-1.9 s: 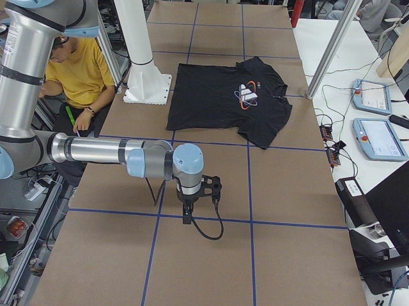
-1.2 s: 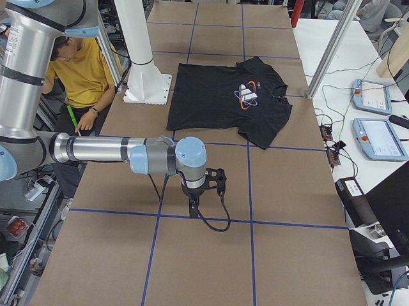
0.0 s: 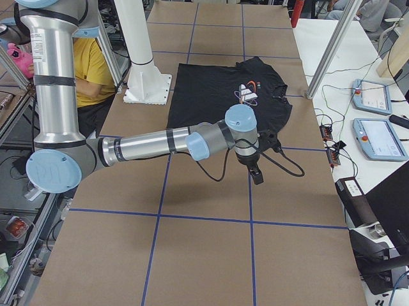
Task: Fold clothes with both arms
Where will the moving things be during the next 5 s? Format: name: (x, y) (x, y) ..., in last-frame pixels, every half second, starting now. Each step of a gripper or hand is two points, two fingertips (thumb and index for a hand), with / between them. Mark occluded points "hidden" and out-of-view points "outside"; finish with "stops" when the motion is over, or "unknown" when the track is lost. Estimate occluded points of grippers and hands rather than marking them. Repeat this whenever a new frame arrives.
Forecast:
pink plush toy: (23, 62) (45, 75) (61, 84) (67, 85) (68, 82) (63, 74) (64, 64) (69, 64) (75, 71) (76, 88) (85, 96)
hand on the left: outside outside (53, 92)/(59, 98) (57, 84)/(61, 91) (56, 76)/(58, 84) (49, 70)/(51, 77) (61, 65)/(63, 63) (67, 63)/(71, 59) (71, 63)/(77, 61) (63, 80)/(63, 89) (59, 85)/(57, 94)
hand on the right: outside outside (72, 80)/(68, 88) (78, 81)/(73, 87) (80, 77)/(74, 82) (76, 67)/(70, 71) (69, 54)/(62, 57) (71, 62)/(63, 64) (75, 77)/(68, 79) (91, 83)/(86, 92) (97, 86)/(93, 94)
robot's left gripper: outside outside/(254, 4) (263, 8)/(257, 13) stops
robot's right gripper: (247, 163)/(257, 182) (264, 138)/(271, 155) (271, 120)/(275, 135) (271, 130)/(274, 145) (267, 138)/(270, 150) (264, 142)/(266, 151) (264, 144)/(265, 149) (265, 142)/(266, 142) (267, 128)/(267, 128) (267, 109)/(267, 110) (265, 105)/(265, 105)

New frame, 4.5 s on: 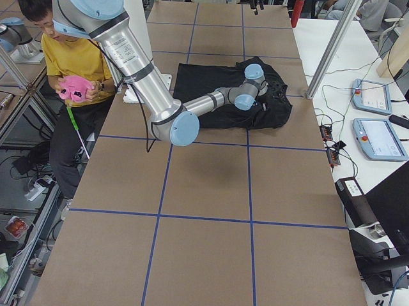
pink plush toy: (76, 89) (85, 96) (90, 102) (93, 106) (95, 111) (96, 113) (96, 113) hidden hidden hidden hidden
hand on the left: (63, 80)/(63, 90) (59, 85)/(57, 94) (58, 90)/(56, 98) (60, 95)/(58, 102) (62, 100)/(60, 107) (63, 102)/(61, 108) (63, 101)/(61, 108) (63, 99)/(61, 105) (63, 97)/(60, 102) stops
hand on the right: (91, 84)/(86, 92) (97, 86)/(93, 94) (99, 90)/(98, 97) (98, 94)/(101, 102) (97, 99)/(104, 106) outside outside outside outside outside outside
robot's left gripper: (262, 11)/(256, 16) (262, 11)/(256, 16) (262, 11)/(256, 16) (262, 13)/(256, 17) (265, 22)/(262, 27) (266, 36)/(265, 41) (261, 47)/(261, 53) (258, 52)/(258, 58) (257, 56)/(257, 60) stops
robot's right gripper: (267, 109)/(267, 109) (265, 105)/(265, 105) (264, 104)/(264, 105) (267, 102)/(267, 107) (273, 99)/(275, 111) (275, 117)/(279, 131) (265, 141)/(269, 157) (262, 144)/(266, 161) stops

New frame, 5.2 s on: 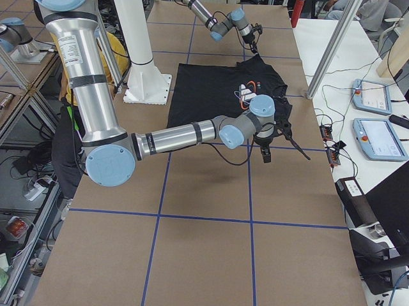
robot's left gripper: (258, 57)/(258, 57) (262, 57)/(262, 57) (263, 64)/(263, 64) (261, 72)/(261, 72) (263, 75)/(263, 75) (265, 77)/(265, 77) (265, 77)/(265, 77) (264, 74)/(266, 78) (255, 61)/(256, 67) (237, 48)/(236, 52) (216, 51)/(215, 55)
robot's right gripper: (262, 144)/(266, 161) (262, 144)/(266, 161) (262, 144)/(266, 161) (262, 143)/(266, 160) (262, 144)/(266, 161) (262, 144)/(266, 161) (262, 144)/(266, 161) (262, 142)/(266, 159) (256, 126)/(259, 142) (235, 111)/(234, 126) (199, 102)/(197, 116)

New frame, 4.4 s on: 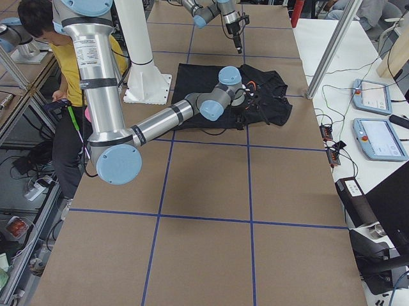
hand on the left: (65, 97)/(56, 102) (64, 97)/(56, 102) (64, 97)/(56, 103) (64, 98)/(56, 103) (64, 98)/(56, 103) (64, 98)/(56, 103) (65, 98)/(55, 104) (63, 98)/(52, 104) (61, 100)/(48, 104) (61, 99)/(49, 103) (62, 98)/(52, 103)
robot's left gripper: (241, 50)/(241, 55) (222, 49)/(221, 53) (196, 56)/(195, 60) (182, 59)/(181, 64) (181, 62)/(180, 67) (181, 65)/(180, 68) stops
robot's right gripper: (242, 114)/(243, 130) (208, 103)/(206, 118) (182, 103)/(178, 117) (176, 105)/(173, 118) (176, 105)/(173, 118) (176, 104)/(173, 118) (176, 105)/(173, 118) (176, 105)/(173, 118) (176, 105)/(173, 118) (176, 108)/(173, 122) (179, 116)/(176, 129)

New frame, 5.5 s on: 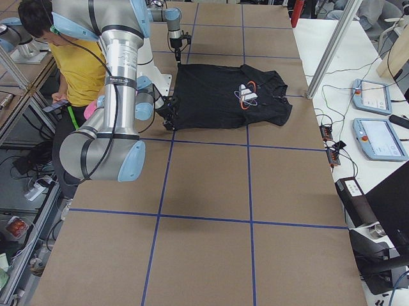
black T-shirt: (227, 97) (227, 97) (227, 97) (227, 97) (227, 97) (227, 97) (227, 97) (227, 96) (228, 94) (224, 91) (216, 87)
hand on the left: (63, 98)/(54, 102) (63, 98)/(53, 102) (63, 98)/(53, 102) (63, 99)/(53, 103) (63, 101)/(54, 106) (64, 102)/(55, 110) (63, 101)/(52, 107) (62, 96)/(49, 101) (62, 88)/(53, 97) (62, 86)/(57, 96) (61, 89)/(60, 99)
robot's left gripper: (180, 66)/(180, 66) (179, 67)/(179, 67) (180, 67)/(180, 67) (179, 67)/(179, 67) (179, 67)/(179, 67) (179, 67)/(179, 67) (179, 67)/(179, 67) (179, 66)/(179, 66) (179, 61)/(179, 61) (182, 45)/(182, 45) (175, 33)/(175, 33)
robot's right gripper: (178, 120)/(176, 130) (176, 122)/(174, 130) (172, 123)/(171, 130) (172, 125)/(170, 131) (171, 126)/(170, 131) (170, 126)/(169, 130) (170, 127)/(170, 128) (170, 123)/(170, 123) (171, 109)/(171, 110) (171, 98)/(171, 98) (155, 87)/(154, 88)

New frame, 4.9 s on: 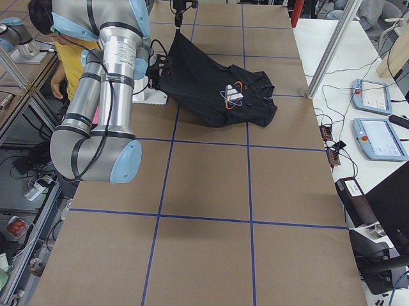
black T-shirt: (216, 87) (217, 90) (219, 93) (224, 94) (229, 94) (233, 96) (235, 95) (236, 95) (239, 92) stops
pink plush toy: (96, 113) hidden hidden (96, 112) (96, 112) (95, 112) (83, 107) (72, 103) (51, 102) (50, 104) (55, 107)
hand on the left: (61, 88)/(61, 98) (62, 94)/(59, 103) (63, 100)/(58, 107) (62, 101)/(57, 108) (64, 99)/(62, 105) (63, 99)/(62, 105) (64, 97)/(61, 103) (65, 95)/(60, 101) (53, 91)/(44, 94) (50, 92)/(41, 96) (50, 94)/(41, 100)
hand on the right: outside outside outside (97, 102)/(107, 108) (97, 102)/(107, 108) (96, 102)/(105, 108) (89, 98)/(91, 105) (81, 94)/(77, 102) (78, 105)/(74, 112) (70, 105)/(67, 112) (61, 101)/(58, 109)
robot's left gripper: (177, 34)/(177, 34) (177, 35)/(177, 35) (207, 42)/(207, 42) (223, 42)/(223, 42) (241, 46)/(241, 47) (252, 50)/(252, 51) (259, 59)/(259, 60) (261, 63)/(261, 63) (264, 59)/(264, 60) (268, 56)/(268, 56) (267, 56)/(267, 58)
robot's right gripper: (158, 89)/(158, 89) (158, 86)/(157, 86) (181, 85)/(181, 86) (207, 88)/(207, 89) (228, 90)/(228, 90) (248, 93)/(248, 94) (259, 100)/(259, 100) (262, 109)/(262, 109) (262, 112)/(261, 112) (259, 116)/(259, 117) (259, 114)/(258, 117)

